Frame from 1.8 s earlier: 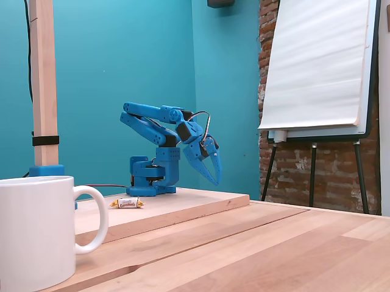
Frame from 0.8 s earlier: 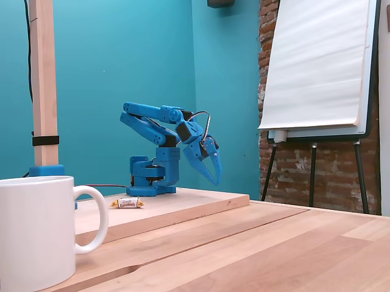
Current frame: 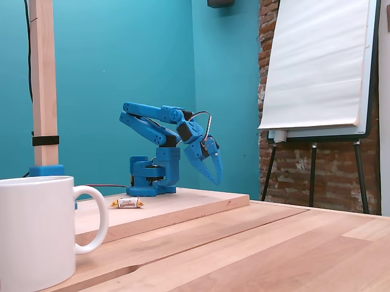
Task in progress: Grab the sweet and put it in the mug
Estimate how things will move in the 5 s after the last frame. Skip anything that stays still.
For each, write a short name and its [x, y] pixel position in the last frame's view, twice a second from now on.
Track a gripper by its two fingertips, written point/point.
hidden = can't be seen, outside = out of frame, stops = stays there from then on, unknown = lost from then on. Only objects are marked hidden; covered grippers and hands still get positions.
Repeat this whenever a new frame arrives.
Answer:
blue robot gripper: [217, 185]/[219, 184] [218, 175]/[221, 173] [202, 147]/[205, 145] [170, 152]/[174, 151] [142, 164]/[148, 162] [128, 172]/[138, 172] [128, 180]/[137, 181] [128, 188]/[138, 188] [131, 195]/[140, 191] [127, 194]/[137, 191] [122, 197]/[133, 194]

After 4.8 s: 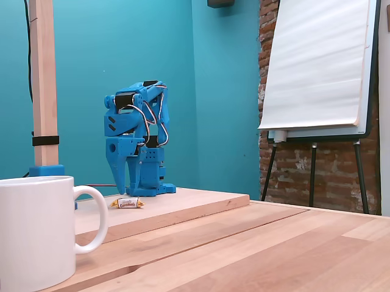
wrapped sweet: [127, 203] [127, 203] [126, 203] [125, 203] [124, 198] [131, 171] [154, 127] [95, 87] [25, 89] [9, 115] [7, 126]
blue robot gripper: [122, 195]/[133, 192] [123, 199]/[134, 195] [124, 204]/[135, 199] [125, 208]/[135, 202] [125, 202]/[135, 196] [131, 174]/[142, 170] [149, 128]/[163, 127] [89, 92]/[97, 80] [16, 94]/[21, 78] [0, 118]/[0, 100] [0, 129]/[0, 111]

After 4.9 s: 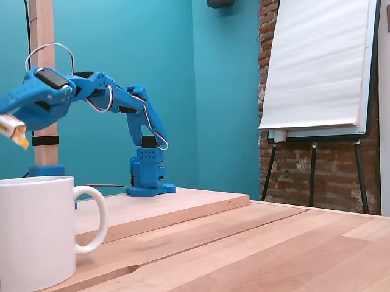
blue robot gripper: [0, 128]/[0, 111] [0, 132]/[0, 114] [0, 136]/[0, 118] [40, 137]/[40, 122] [105, 135]/[107, 128] [171, 134]/[174, 133] [202, 157]/[204, 157] [205, 177]/[207, 176] [209, 189]/[211, 187] [206, 195]/[209, 193] [203, 197]/[206, 195]

